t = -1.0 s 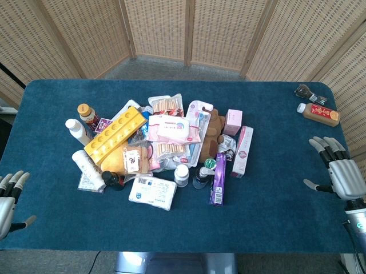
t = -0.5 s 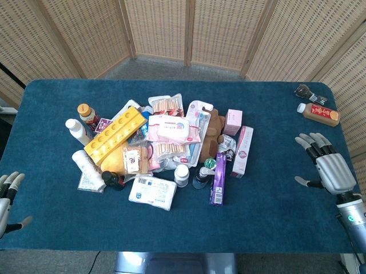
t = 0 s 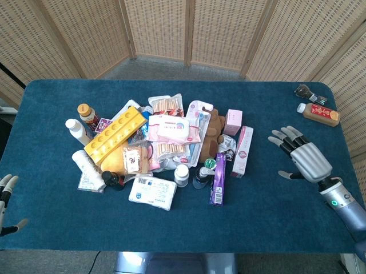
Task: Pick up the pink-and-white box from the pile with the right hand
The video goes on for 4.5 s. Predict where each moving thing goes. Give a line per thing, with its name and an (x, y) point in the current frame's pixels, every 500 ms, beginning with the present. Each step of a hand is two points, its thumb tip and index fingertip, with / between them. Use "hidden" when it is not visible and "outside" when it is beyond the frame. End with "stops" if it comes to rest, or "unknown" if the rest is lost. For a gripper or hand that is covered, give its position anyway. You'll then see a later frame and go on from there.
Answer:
long pink-and-white box: (242, 152) (242, 152) (242, 152) (242, 152) (243, 152) (245, 153) (250, 157) (252, 160) (247, 161) (240, 152)
left robot hand: (27, 220)/(18, 176) (22, 224)/(13, 180) (21, 227)/(13, 182) (23, 226)/(15, 182) (22, 226)/(13, 182) (20, 228)/(10, 184) (21, 227)/(11, 183) (24, 226)/(15, 182) (26, 224)/(17, 180) (27, 223)/(18, 180)
right robot hand: (278, 172)/(268, 138) (269, 172)/(252, 146) (259, 178)/(238, 154) (254, 176)/(230, 156) (254, 175)/(231, 155) (254, 177)/(235, 159) (254, 180)/(239, 162) (258, 181)/(245, 164) (257, 178)/(246, 163) (254, 170)/(244, 155)

